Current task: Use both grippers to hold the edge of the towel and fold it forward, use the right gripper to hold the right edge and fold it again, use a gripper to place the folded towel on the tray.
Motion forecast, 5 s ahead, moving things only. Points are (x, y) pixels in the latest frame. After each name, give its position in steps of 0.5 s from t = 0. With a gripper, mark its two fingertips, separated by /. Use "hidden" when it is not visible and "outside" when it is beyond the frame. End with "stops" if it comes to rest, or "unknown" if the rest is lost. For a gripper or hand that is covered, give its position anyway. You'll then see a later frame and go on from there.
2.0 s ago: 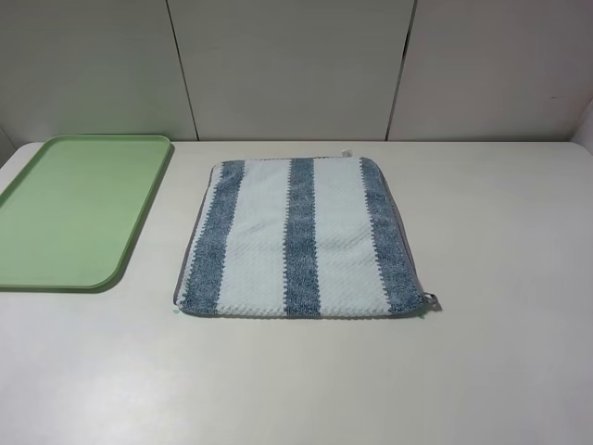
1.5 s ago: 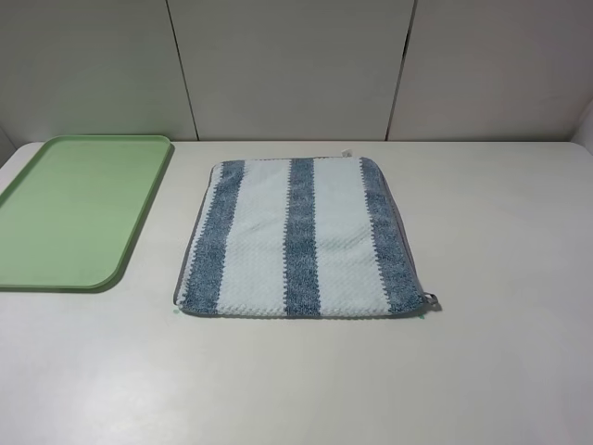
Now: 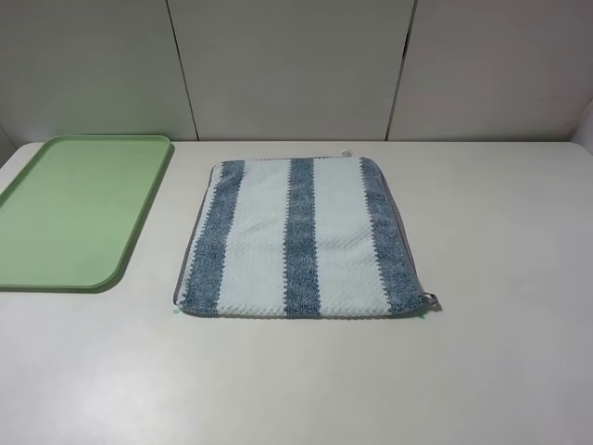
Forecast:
left gripper: outside outside outside outside (75, 200)/(66, 307) (101, 205)/(83, 302) (126, 225)/(102, 302) (157, 242)/(130, 309) (190, 258)/(161, 317) (209, 262)/(181, 316) (218, 255)/(192, 310)
right gripper: outside outside outside outside (521, 219)/(500, 312) (498, 218)/(481, 304) (471, 231)/(459, 305) (461, 239)/(452, 307) (455, 245)/(448, 310) (452, 248)/(445, 311) (444, 242)/(437, 302)

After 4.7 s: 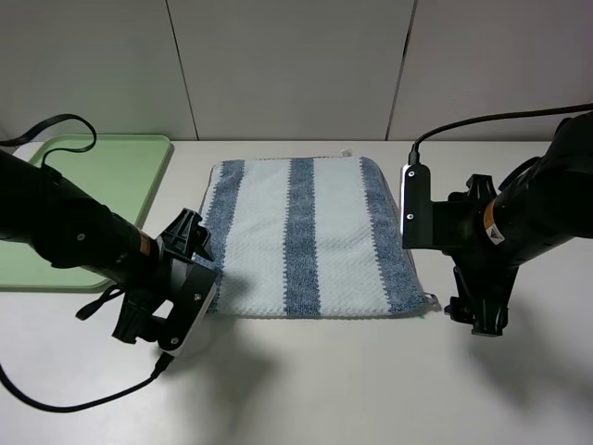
left gripper: (213, 261)/(185, 314) (220, 254)/(194, 309) (221, 253)/(195, 308) (222, 251)/(196, 307) (221, 253)/(196, 306) (206, 276)/(194, 300) (196, 292)/(193, 298) (196, 293)/(193, 298) (196, 293)/(194, 298) (196, 291)/(193, 295) (191, 273)/(188, 278)
right gripper: (451, 248)/(444, 311) (439, 245)/(433, 303) (425, 265)/(420, 321) (415, 280)/(411, 333) (408, 276)/(405, 328) (402, 279)/(399, 324) (400, 290)/(399, 307) (400, 294)/(400, 300) (401, 295)/(401, 301) (403, 294)/(403, 299) (412, 277)/(412, 283)

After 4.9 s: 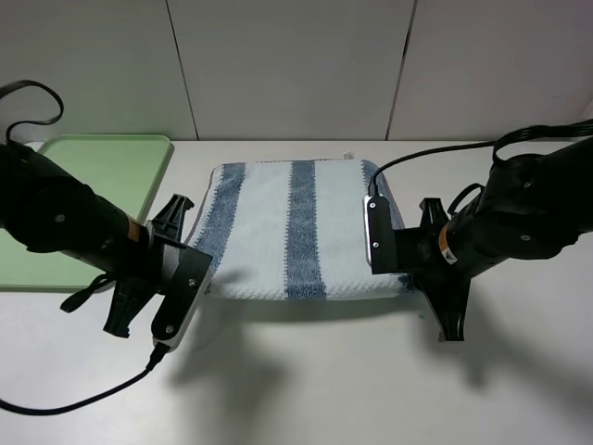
blue and white striped towel: (302, 232) (302, 232) (299, 233) (300, 243) (304, 248) (306, 249) (306, 251) (311, 260) (311, 261) (301, 258) (302, 255)
left gripper: (193, 275)/(190, 280) (179, 263)/(177, 267) (159, 256)/(157, 260) (146, 248)/(145, 253) (139, 242)/(137, 247) (140, 231)/(138, 236) (144, 229)/(142, 233) (181, 240)/(179, 245) (199, 224)/(197, 228) (192, 219)/(190, 223) (199, 218)/(197, 222)
right gripper: (410, 279)/(410, 285) (422, 269)/(422, 275) (431, 256)/(431, 262) (448, 242)/(448, 247) (461, 234)/(461, 239) (464, 234)/(464, 239) (458, 230)/(458, 235) (445, 228)/(445, 233) (433, 225)/(433, 230) (412, 216)/(412, 222) (407, 203)/(407, 209)

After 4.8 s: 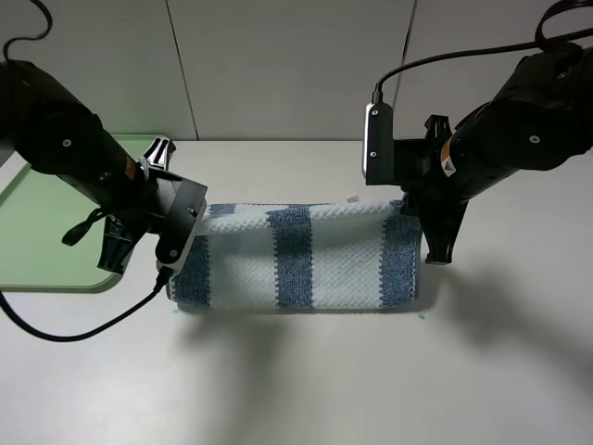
left gripper: (195, 222)/(193, 227) (208, 209)/(206, 213) (208, 209)/(206, 214) (211, 201)/(193, 231) (214, 198)/(189, 237) (212, 181)/(186, 227) (208, 167)/(185, 220) (205, 166)/(183, 215) (193, 163)/(170, 192) (181, 159)/(158, 169) (147, 144)/(132, 157)
right gripper: (403, 204)/(403, 210) (415, 201)/(415, 207) (410, 197)/(410, 203) (400, 185)/(389, 213) (397, 181)/(384, 214) (397, 181)/(384, 214) (397, 181)/(384, 214) (397, 182)/(383, 214) (393, 189)/(382, 215) (389, 195)/(380, 216) (388, 197)/(380, 216)

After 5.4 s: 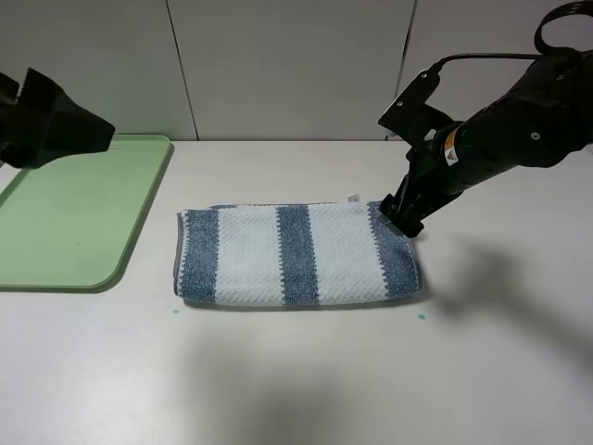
right gripper: (388, 197)/(380, 216) (388, 197)/(380, 216) (388, 197)/(380, 216) (388, 197)/(380, 216) (388, 197)/(380, 216) (388, 197)/(380, 216) (386, 197)/(384, 221) (384, 197)/(389, 227) (381, 205)/(391, 237) (368, 224)/(378, 254) (366, 225)/(378, 252)

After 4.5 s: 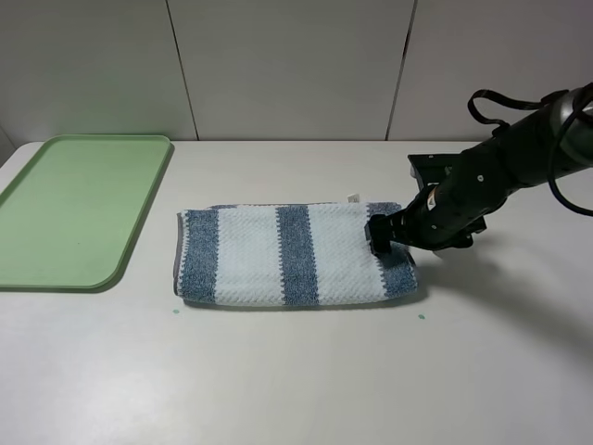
blue and white striped towel: (297, 255) (298, 255) (309, 255) (313, 255) (345, 258) (387, 251) (397, 252) (406, 252) (385, 254) (356, 249) (338, 246)
right gripper: (368, 224)/(378, 254) (366, 225)/(377, 252) (362, 227)/(393, 249) (364, 227)/(398, 249) (396, 223)/(433, 246) (434, 200)/(474, 223) (428, 186)/(470, 211) (421, 172)/(464, 199) (381, 172)/(422, 201) (348, 162)/(386, 194) (329, 155)/(365, 188)

